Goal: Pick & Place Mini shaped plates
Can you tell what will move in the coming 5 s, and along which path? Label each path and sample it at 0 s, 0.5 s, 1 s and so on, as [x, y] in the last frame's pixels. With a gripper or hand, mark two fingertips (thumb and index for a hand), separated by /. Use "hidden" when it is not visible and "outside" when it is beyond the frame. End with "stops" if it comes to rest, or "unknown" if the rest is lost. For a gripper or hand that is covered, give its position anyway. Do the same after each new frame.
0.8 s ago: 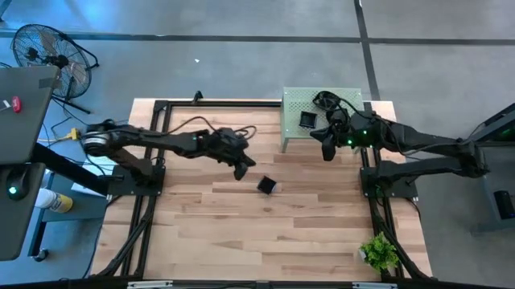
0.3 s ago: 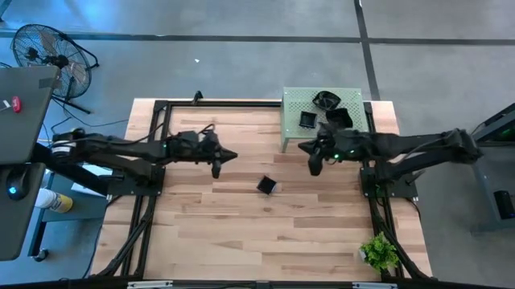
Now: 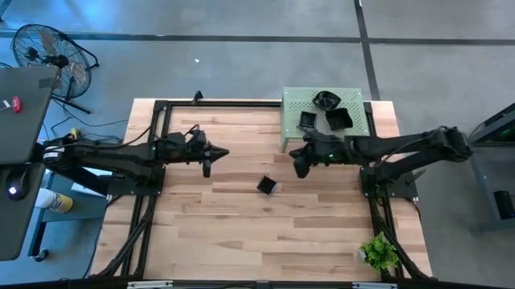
small black square plate: [266, 185] [266, 185] [266, 185] [267, 183] [268, 180] [290, 144] [307, 117] stops
robot's left gripper: [229, 152]/[229, 152] [219, 150]/[219, 150] [218, 150]/[218, 150] [219, 153]/[219, 153] [219, 154]/[219, 154] [219, 155]/[219, 155] [219, 155]/[219, 155] [219, 155]/[219, 155] [219, 154]/[219, 155] [218, 148]/[218, 148] [213, 147]/[213, 147]
robot's right gripper: [289, 154]/[290, 153] [278, 177]/[280, 174] [270, 182]/[271, 179] [272, 182]/[272, 182] [271, 179]/[271, 179] [297, 131]/[297, 131] [313, 111]/[313, 111] [313, 111]/[314, 111] [313, 110]/[314, 107] [285, 102]/[285, 102] [287, 118]/[287, 118]

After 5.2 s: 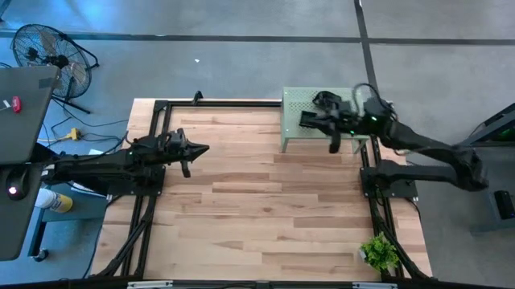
human hand: outside outside outside outside outside outside outside outside [0, 222]/[3, 196] [0, 197]/[2, 176] [0, 196]/[5, 175]
robot's left gripper: [210, 147]/[210, 147] [202, 143]/[202, 143] [198, 132]/[198, 132] stops
robot's right gripper: [305, 120]/[305, 120] [331, 121]/[331, 121] [343, 121]/[343, 121] [351, 123]/[351, 123] [337, 128]/[337, 128] [331, 132]/[331, 132] stops

